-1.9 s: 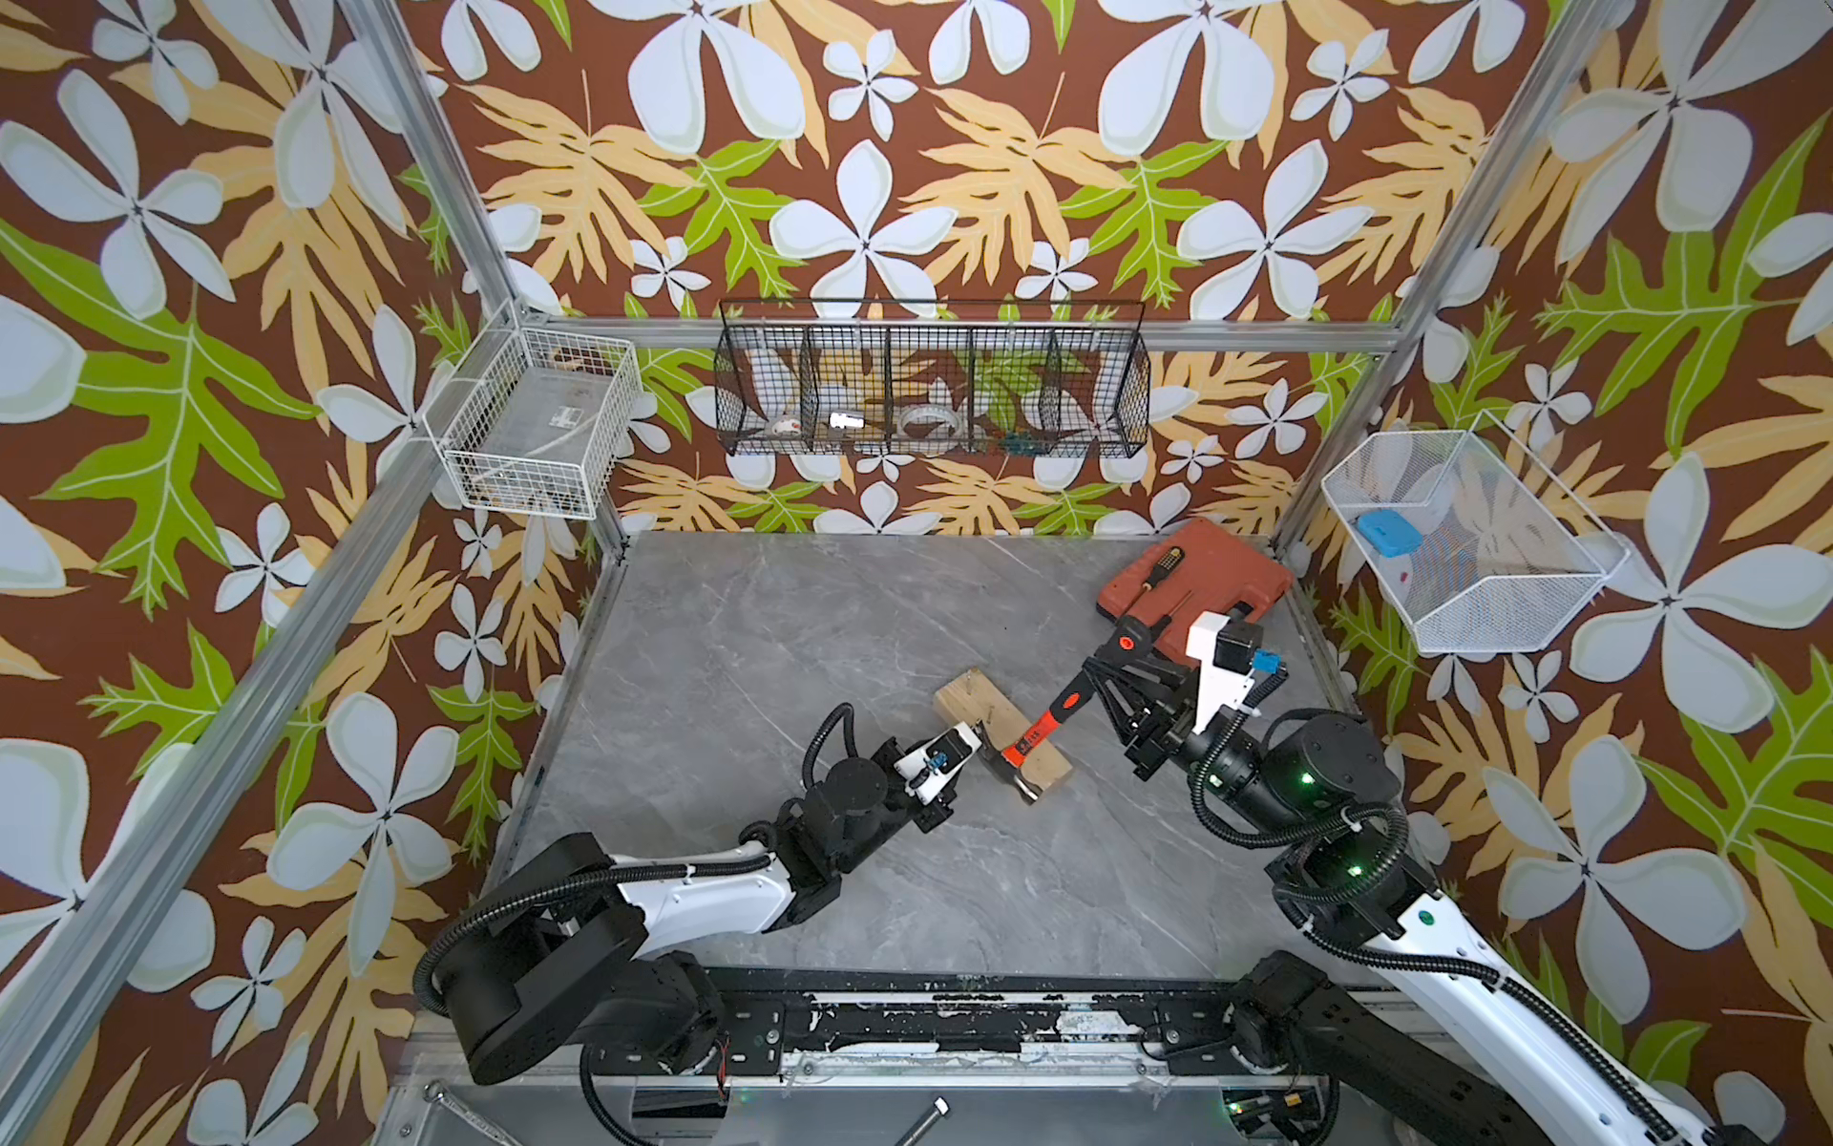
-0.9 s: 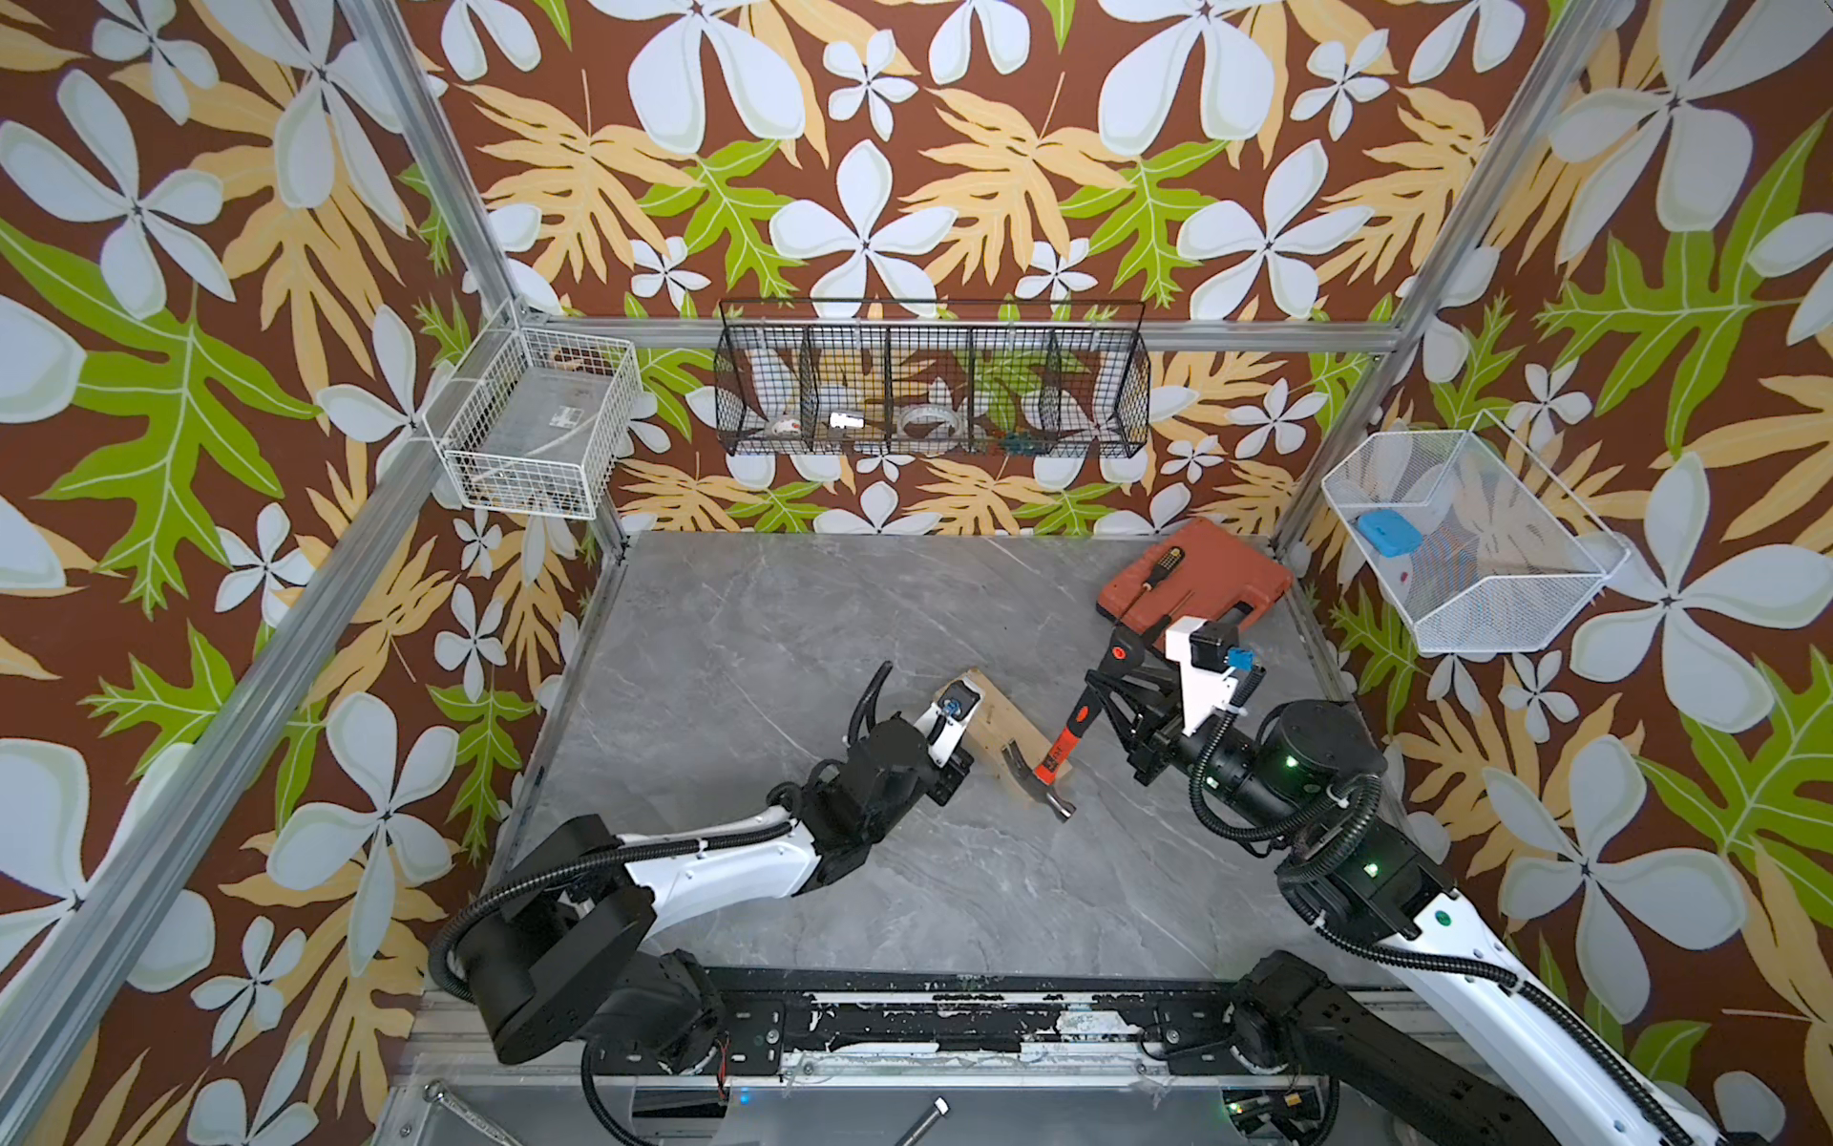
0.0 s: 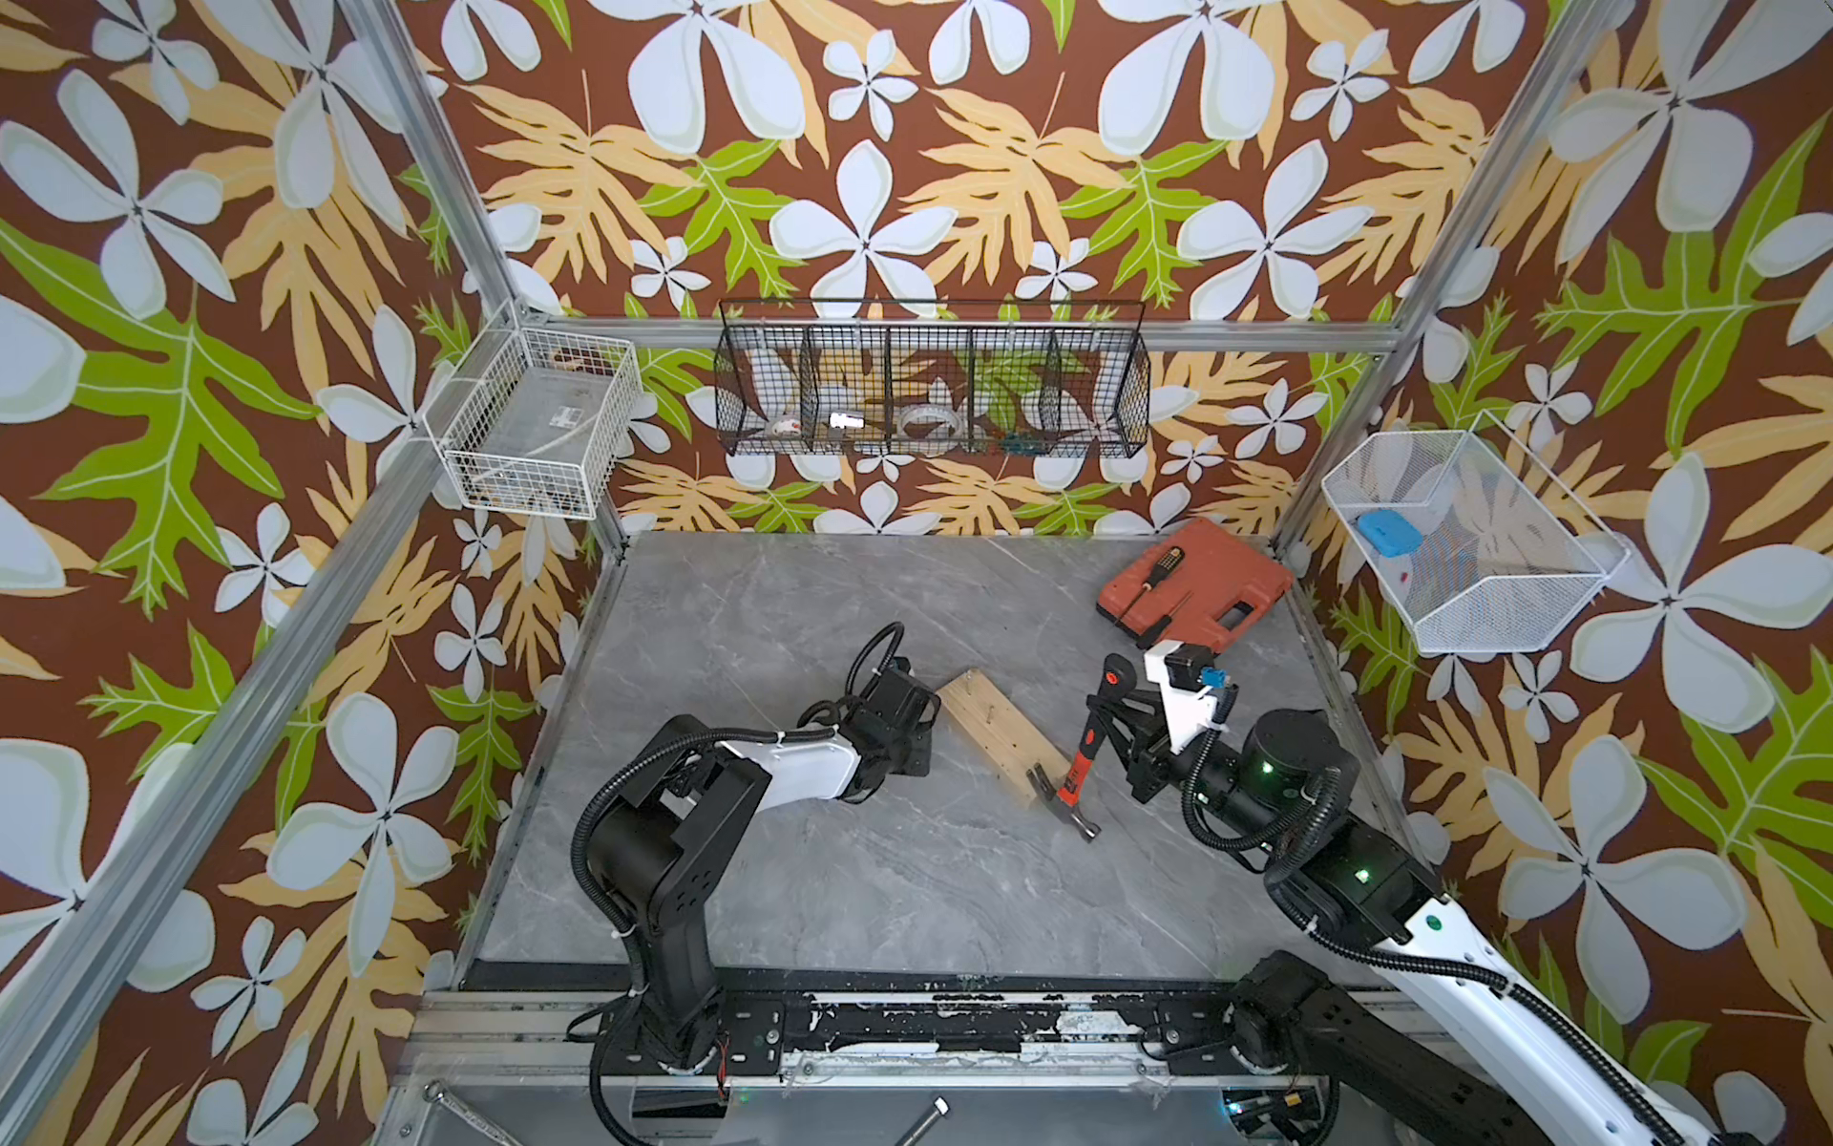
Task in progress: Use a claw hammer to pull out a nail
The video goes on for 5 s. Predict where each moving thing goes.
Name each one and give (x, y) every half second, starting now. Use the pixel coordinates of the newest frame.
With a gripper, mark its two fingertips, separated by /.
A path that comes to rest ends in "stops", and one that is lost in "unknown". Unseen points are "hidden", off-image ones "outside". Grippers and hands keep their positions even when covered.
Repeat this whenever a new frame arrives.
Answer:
red and black claw hammer: (1086, 748) (1083, 748) (1063, 728) (1042, 705) (1025, 693) (1014, 685) stops
robot's left gripper: (909, 743)/(911, 743) (904, 741)/(918, 742) (899, 701)/(926, 702) (910, 707)/(943, 711) (919, 701)/(961, 707) (916, 709)/(956, 713) (916, 710)/(956, 714) (909, 677)/(949, 679) (918, 666)/(956, 673) stops
robot's right gripper: (1089, 699)/(1100, 691) (1081, 699)/(1093, 691) (1065, 675)/(1077, 666) (1026, 654)/(1038, 646) (1006, 641)/(1018, 633) (992, 633)/(1004, 625) (985, 613)/(998, 606) (985, 613)/(997, 606) (992, 612)/(1005, 606) (995, 615)/(1009, 610) (998, 627)/(1011, 622)

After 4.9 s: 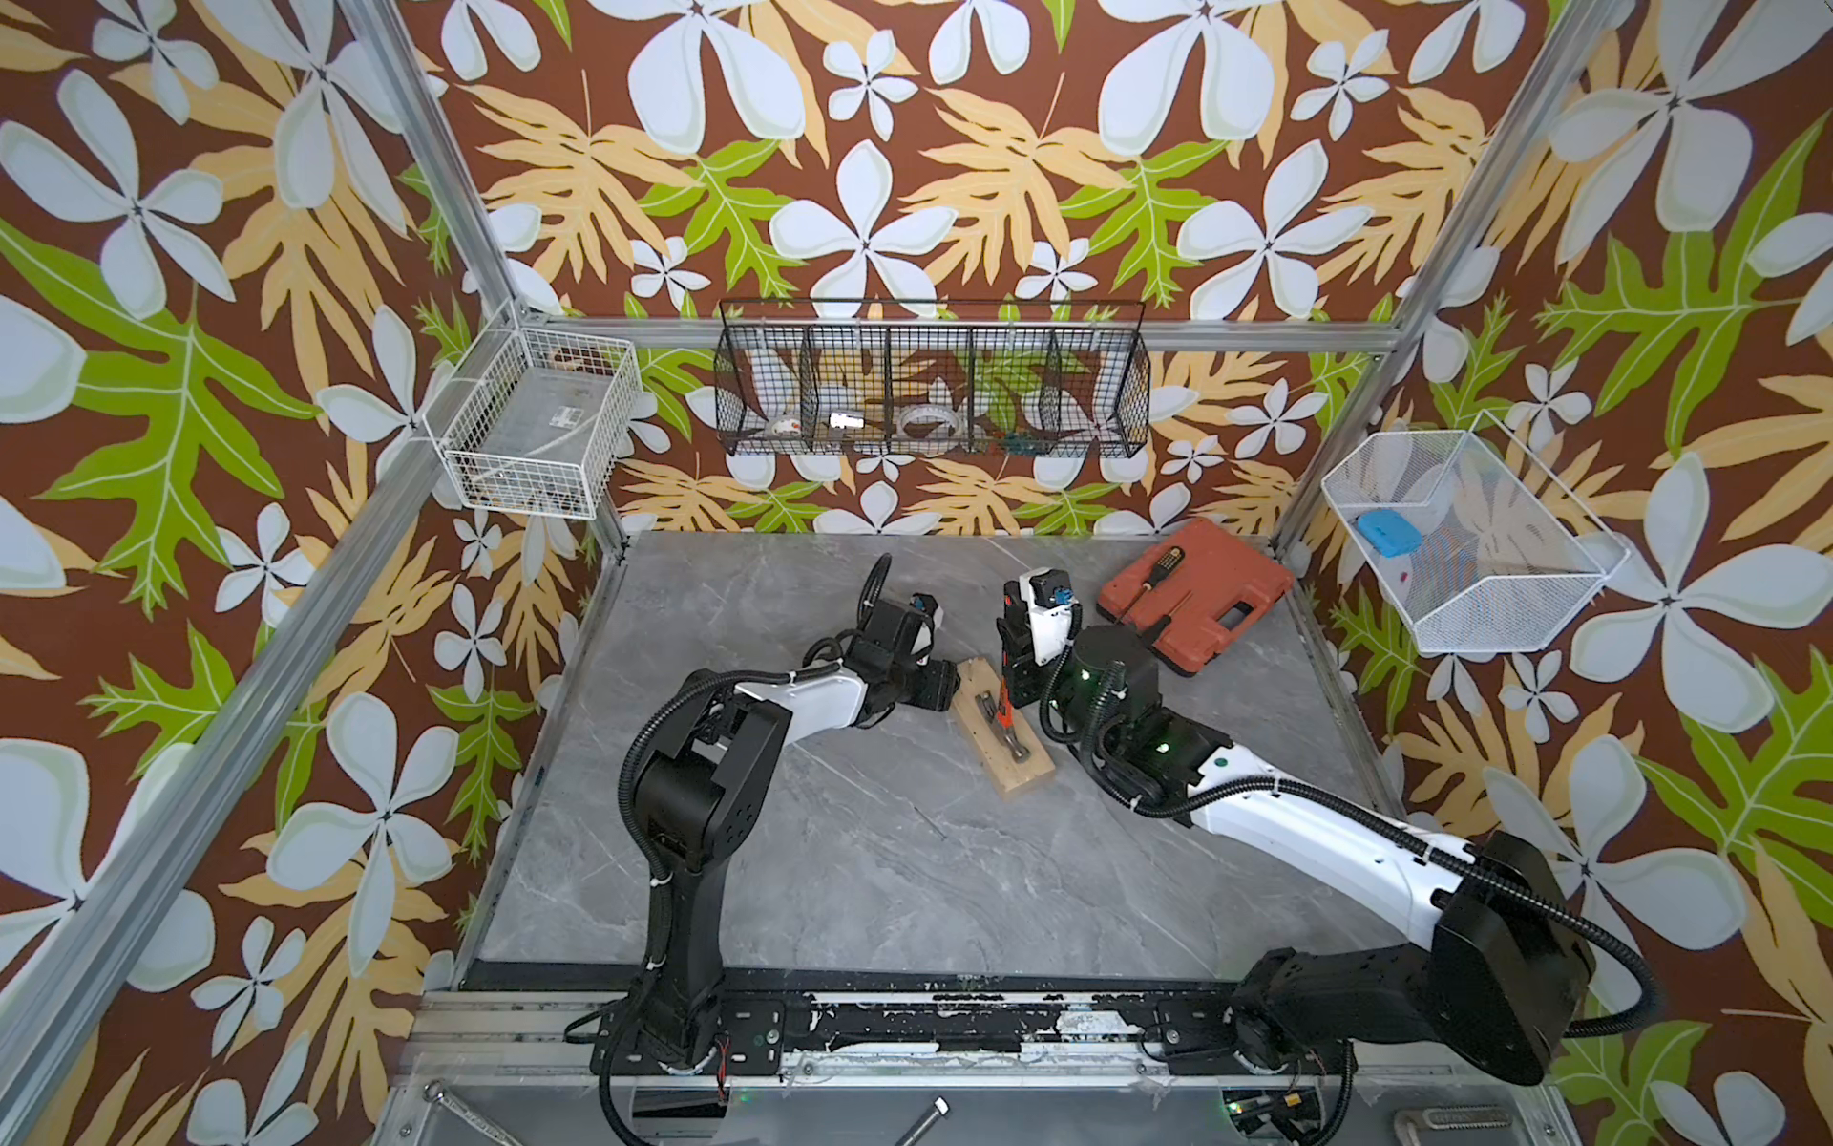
red and black claw hammer: (1008, 679) (1009, 684) (1011, 689) (1012, 693) (1013, 697) (1014, 700) (1014, 703) stops
robot's right gripper: (998, 624)/(1011, 619) (1003, 639)/(1016, 633) (1005, 645)/(1019, 640) (1009, 650)/(1022, 644) (1010, 656)/(1024, 650) (1010, 661)/(1025, 655) (1010, 666)/(1024, 660) (1008, 672)/(1022, 666) (1011, 676)/(1026, 670) stops

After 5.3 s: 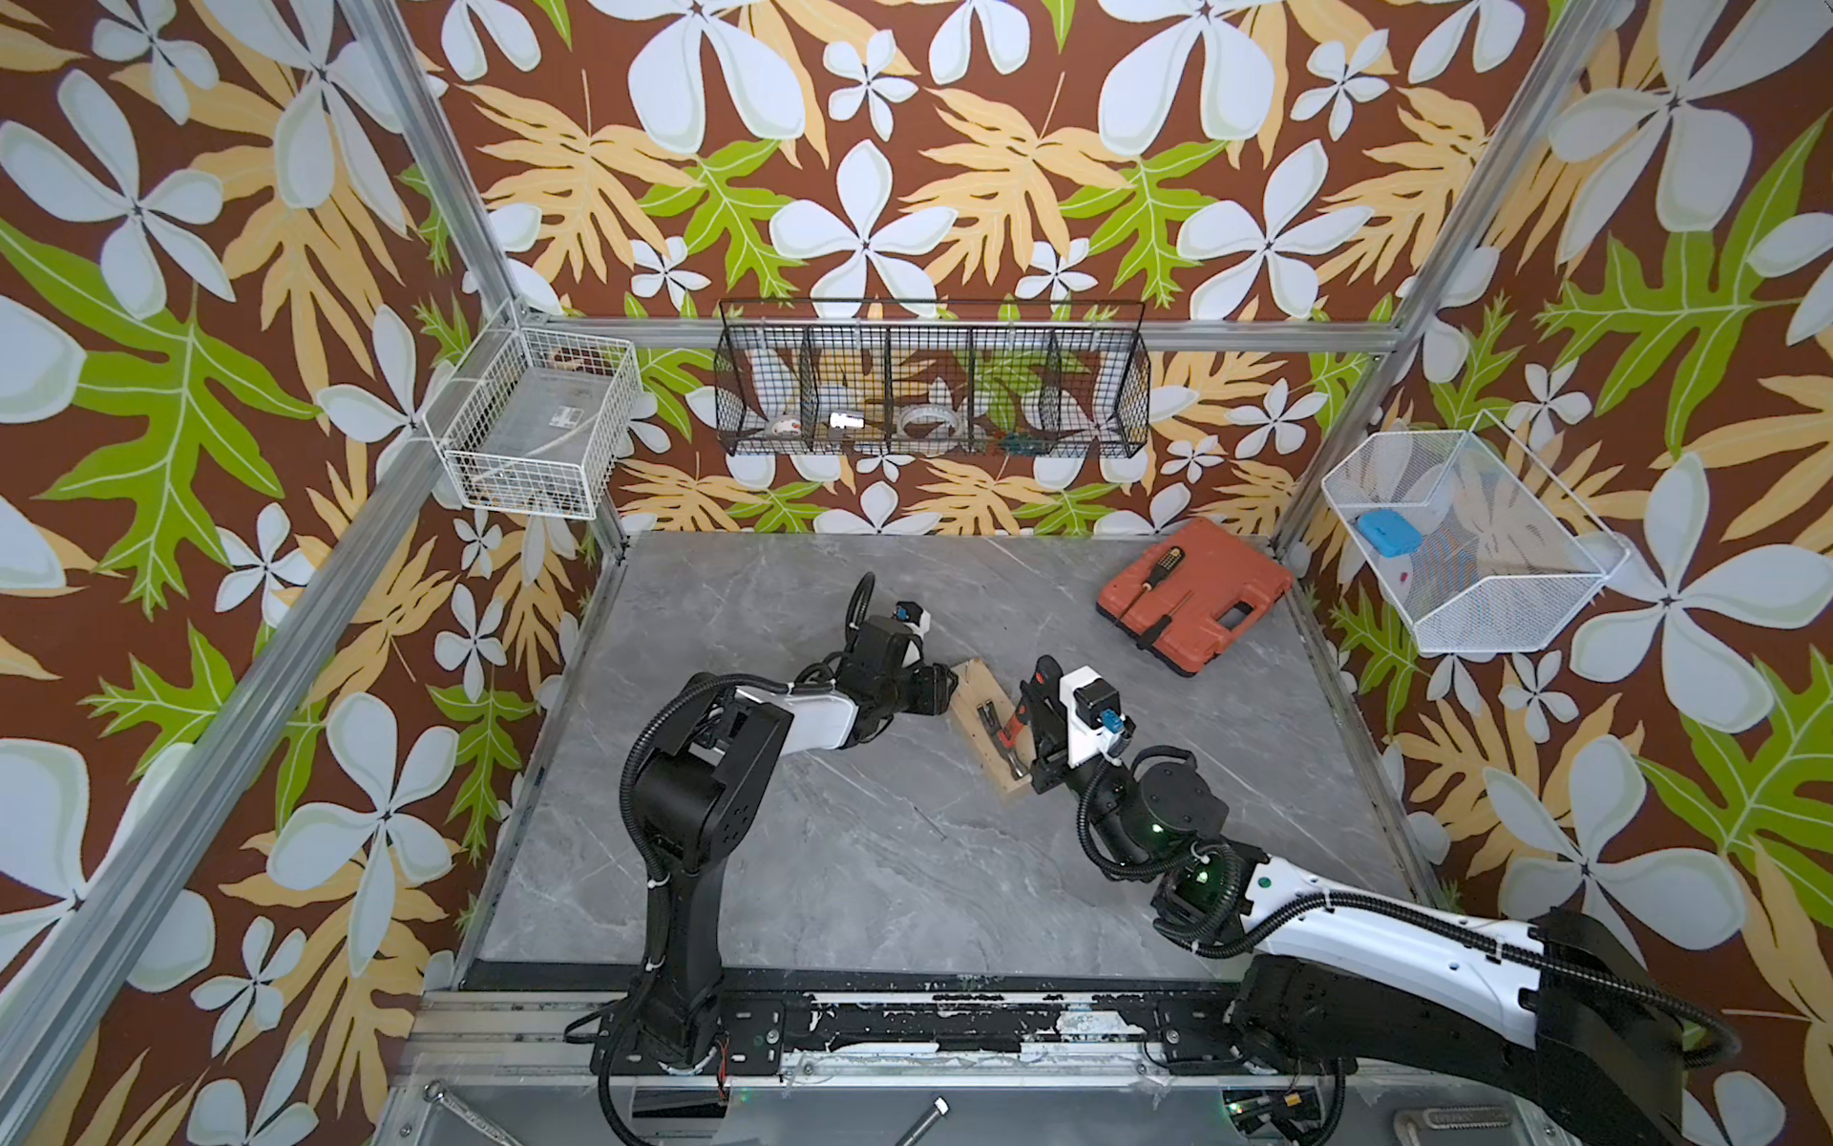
red and black claw hammer: (1020, 716) (1015, 711) (1010, 707) (1005, 702) (1003, 710) (1001, 713) (998, 713) (1000, 715) (1022, 723) (1057, 725) (1059, 725)
small steel nail: (980, 705) (970, 706) (960, 707) (951, 708) (949, 716) (947, 720) (946, 721) (947, 721) (954, 719) hidden hidden
robot's left gripper: (920, 686)/(952, 688) (896, 712)/(930, 715) (905, 732)/(938, 751) (927, 719)/(945, 739) (928, 719)/(947, 740) (932, 725)/(943, 737) (941, 731)/(944, 734) (933, 724)/(935, 727) (935, 710)/(937, 712) (929, 721)/(932, 722) (911, 751)/(914, 751)
robot's right gripper: (1024, 682)/(1038, 676) (1036, 665)/(1051, 658) (1025, 653)/(1039, 645) (1010, 656)/(1023, 647) (1006, 668)/(1018, 658) (1007, 671)/(1020, 661) (1004, 672)/(1016, 662) (1003, 671)/(1015, 660) (1021, 675)/(1034, 665) (1068, 673)/(1082, 665) (1065, 676)/(1080, 669)

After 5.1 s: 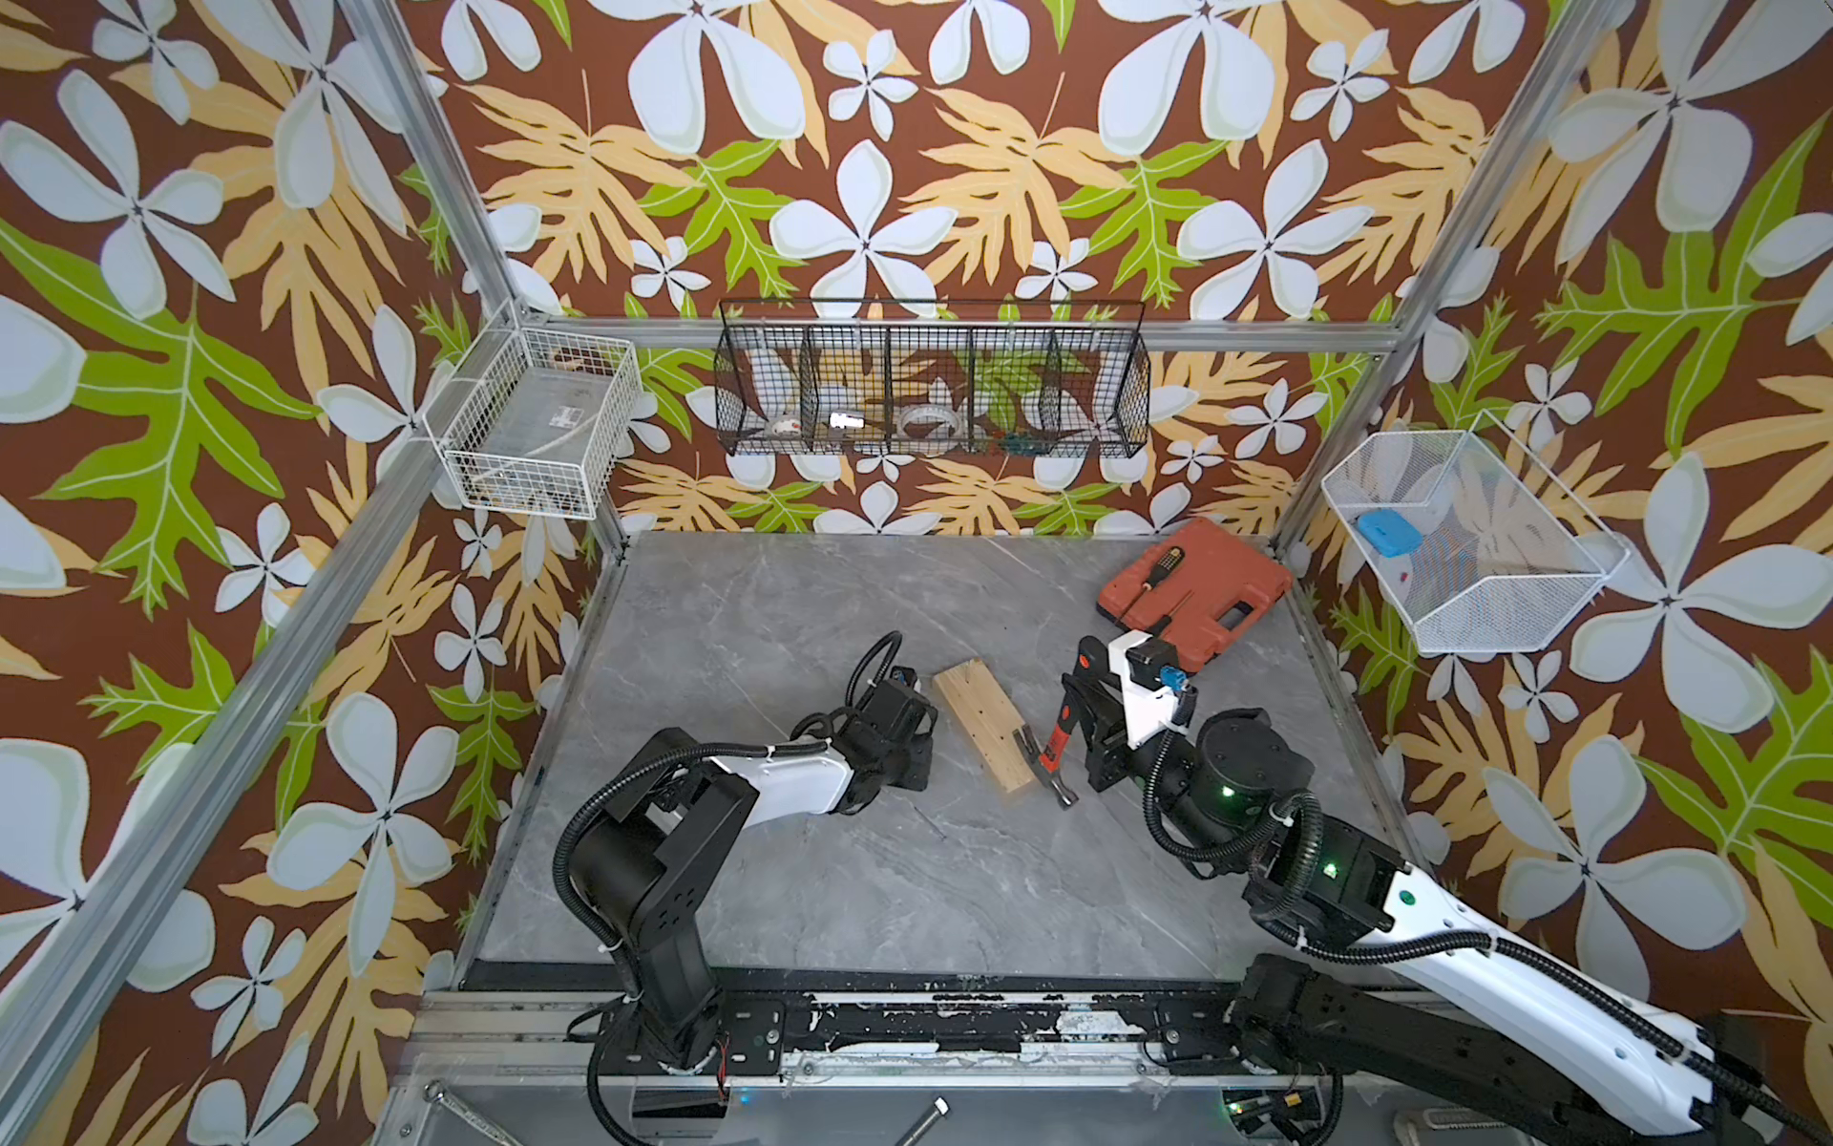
red and black claw hammer: (1060, 725) (1057, 725) (1058, 724) (1058, 721) (1050, 714) (1039, 707) (1035, 709) (1037, 716) (1020, 711) (1003, 706) (985, 700)
robot's left gripper: (911, 753)/(913, 754) (899, 753)/(918, 755) (934, 651)/(961, 654) (953, 602)/(977, 603) (975, 626)/(996, 627) (977, 648)/(993, 649) (969, 664)/(982, 666) (958, 687)/(971, 687) (920, 621)/(938, 618) (893, 686)/(913, 682) (906, 698)/(928, 694)
robot's right gripper: (1064, 677)/(1079, 669) (1059, 677)/(1073, 669) (1055, 678)/(1069, 670) (1060, 674)/(1075, 667) (1044, 660)/(1059, 653) (1029, 654)/(1043, 646) (1031, 651)/(1045, 643) (1025, 666)/(1038, 657) (997, 689)/(1008, 678) (968, 668)/(978, 656) (952, 663)/(961, 651)

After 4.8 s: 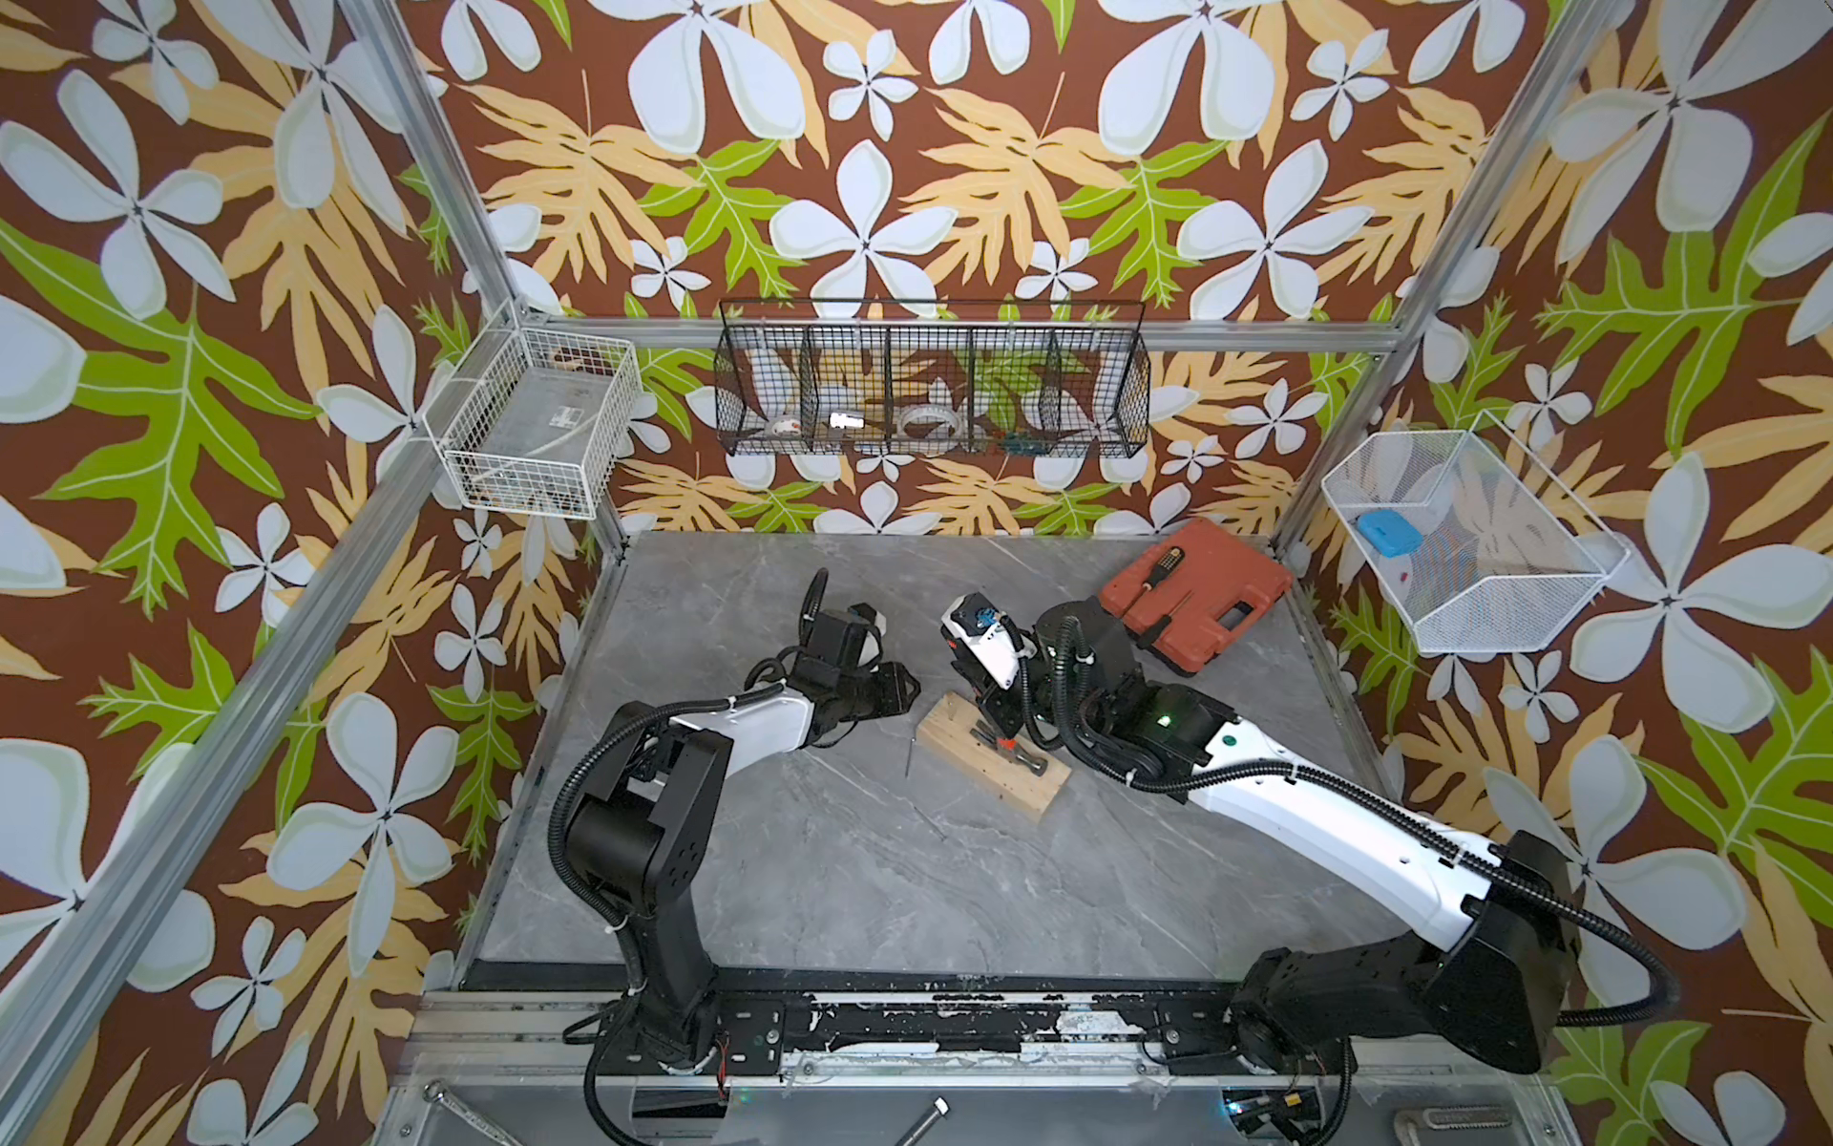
red and black claw hammer: (991, 702) (979, 696) (971, 687) (965, 677) (962, 675) (967, 679) (973, 684) (977, 688) (981, 692) (984, 697) (991, 705)
robot's right gripper: (955, 664)/(965, 652) (945, 655)/(954, 644) (937, 646)/(946, 635) (932, 637)/(941, 627) (930, 627)/(940, 617) (941, 637)/(951, 627) (957, 651)/(967, 640) (972, 665)/(982, 654) (970, 662)/(980, 652) (975, 668)/(985, 657) (986, 676)/(997, 665)

